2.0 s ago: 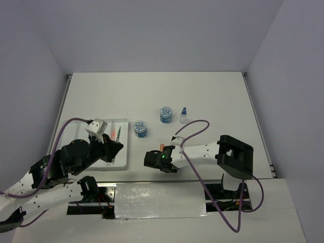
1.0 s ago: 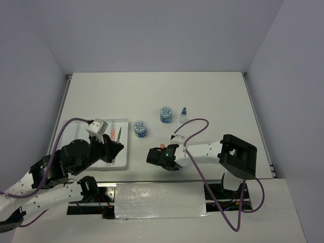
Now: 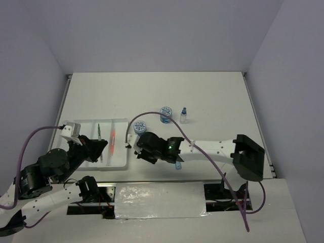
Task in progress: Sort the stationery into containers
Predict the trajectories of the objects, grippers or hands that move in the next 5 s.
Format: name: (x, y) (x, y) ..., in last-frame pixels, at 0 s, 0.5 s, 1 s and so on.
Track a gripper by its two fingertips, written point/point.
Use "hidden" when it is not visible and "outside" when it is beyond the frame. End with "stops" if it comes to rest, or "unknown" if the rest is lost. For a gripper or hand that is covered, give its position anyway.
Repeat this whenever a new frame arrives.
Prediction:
green pen: (100, 143) (97, 143) (97, 143) (97, 143) (94, 142) stops
robot's left gripper: (106, 140)/(107, 140) (102, 139)/(104, 139) (102, 139)/(104, 139) (102, 139)/(104, 139) (99, 139)/(100, 139) stops
robot's right gripper: (146, 156)/(146, 155) (153, 156)/(153, 156) (153, 159)/(151, 153) (146, 144)/(148, 134) (139, 139)/(150, 143) (155, 149)/(164, 155) (153, 148)/(161, 154) (148, 147)/(155, 153) (148, 150)/(153, 154) (149, 152)/(152, 155) (151, 153)/(152, 154)

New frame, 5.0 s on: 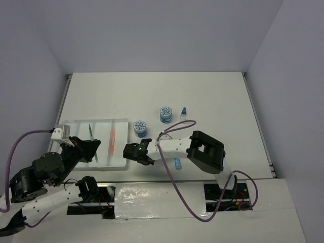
green pen: (93, 143) (103, 145) (142, 150) (155, 147) (155, 147) (155, 147) (154, 147) (153, 146) stops
clear pen cap: hidden hidden (169, 109) (168, 117) (162, 121) (159, 122) (158, 123) (157, 123) stops
robot's left gripper: (99, 140)/(100, 140) (103, 140)/(105, 140) (151, 148)/(152, 149) (162, 146)/(163, 147) (162, 146)/(163, 148) (162, 148)/(163, 149) (160, 145)/(161, 147) stops
robot's right gripper: (151, 153)/(152, 154) (142, 144)/(143, 144) (170, 105)/(171, 105) (167, 115)/(168, 115) (160, 119)/(160, 119) (158, 121)/(159, 121) (159, 121)/(159, 121) (157, 122)/(157, 121) stops

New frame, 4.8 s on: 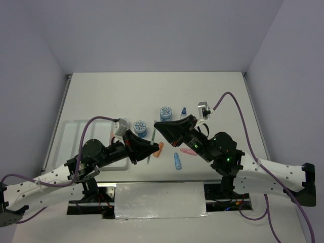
clear pen cap: (155, 124) (154, 124) (153, 126) (152, 127) (152, 129) (152, 131) (154, 134) (152, 131) (150, 129) (148, 134) (147, 135)
robot's right gripper: (155, 123)/(155, 122) (154, 123)/(154, 122) (153, 125)/(154, 124) (152, 126)/(153, 125) (151, 129)/(151, 128) (149, 131)/(150, 129) (146, 139)/(149, 135) (145, 139)/(146, 138) (145, 138)/(146, 136) (144, 141)/(145, 139) (144, 142)/(145, 141)

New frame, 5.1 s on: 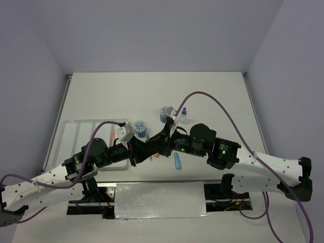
green pen: (149, 147) (150, 148) (150, 149) (151, 150) (150, 150) (147, 151) (143, 150) hidden hidden hidden (120, 143)
clear pen cap: (147, 135) (148, 137) (149, 138) (150, 138) (150, 138) (150, 139) (147, 137) hidden hidden hidden (121, 133)
robot's left gripper: (155, 147)/(157, 150) (157, 150)/(157, 151) (158, 152)/(158, 153) (158, 153)/(158, 154) (158, 152)/(158, 153) (152, 153)/(152, 154) (145, 150)/(146, 151) (137, 132)/(138, 132) (111, 138)/(112, 138) (112, 142)/(120, 141) (109, 125)/(127, 122)
robot's right gripper: (144, 143)/(145, 141) (143, 145)/(147, 138) (145, 143)/(150, 132) (146, 137)/(150, 130) (147, 134)/(147, 134) (147, 140)/(147, 139) (144, 136)/(144, 136) (157, 123)/(171, 112) (184, 127)/(198, 118) (188, 131)/(202, 121) (189, 130)/(203, 120)

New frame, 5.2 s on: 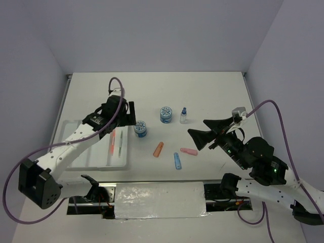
blue jar with patterned lid: (140, 129) (140, 126) (139, 122) (131, 116) (101, 117) (97, 125) (101, 127) (103, 128) hidden hidden hidden
blue jar with patterned lid: (166, 115) (166, 115) (166, 115) (166, 115) (166, 115) (166, 115) (166, 115) (166, 115) (166, 115) (165, 115) (153, 112)
robot's left gripper: (116, 119)/(134, 118) (133, 121)/(150, 123) (136, 124)/(149, 126) (127, 111)/(141, 111) (86, 120)/(99, 114) (89, 126)/(102, 120) (90, 127)/(106, 119) (125, 100)/(143, 98) (162, 104)/(177, 111) (159, 108)/(174, 115) (152, 111)/(164, 116)
robot's right gripper: (187, 128)/(202, 120) (189, 132)/(205, 124) (189, 132)/(205, 124) (190, 132)/(205, 124) (190, 133)/(205, 124) (187, 134)/(203, 125) (189, 134)/(204, 125) (195, 131)/(210, 123) (201, 133)/(216, 126) (199, 134)/(214, 126) (198, 134)/(213, 126)

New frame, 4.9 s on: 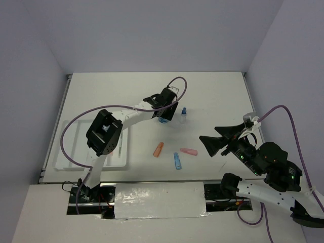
blue jar with patterned lid: (164, 115) (119, 113) (97, 141) (99, 143) (99, 143) hidden hidden (99, 143) stops
short orange highlighter: (158, 149) (158, 149) (158, 149) (158, 149) (158, 149) (158, 150) (157, 151) (95, 120) (85, 126) hidden hidden
robot's left gripper: (158, 111)/(169, 116) (92, 116)/(106, 109) (88, 144)/(101, 136) (89, 143)/(104, 134) (120, 130)/(137, 128) (150, 145)/(165, 149) (156, 147)/(160, 149) (90, 114)/(95, 111) (81, 126)/(86, 123) (73, 131)/(88, 124) (124, 113)/(143, 110)
robot's right gripper: (198, 134)/(213, 126) (193, 135)/(208, 126) (185, 135)/(200, 126) (182, 135)/(197, 125) (183, 134)/(198, 125) (189, 135)/(204, 126) (189, 135)/(203, 126) (189, 136)/(204, 126) (187, 138)/(201, 127) (186, 140)/(199, 128) (197, 134)/(212, 126)

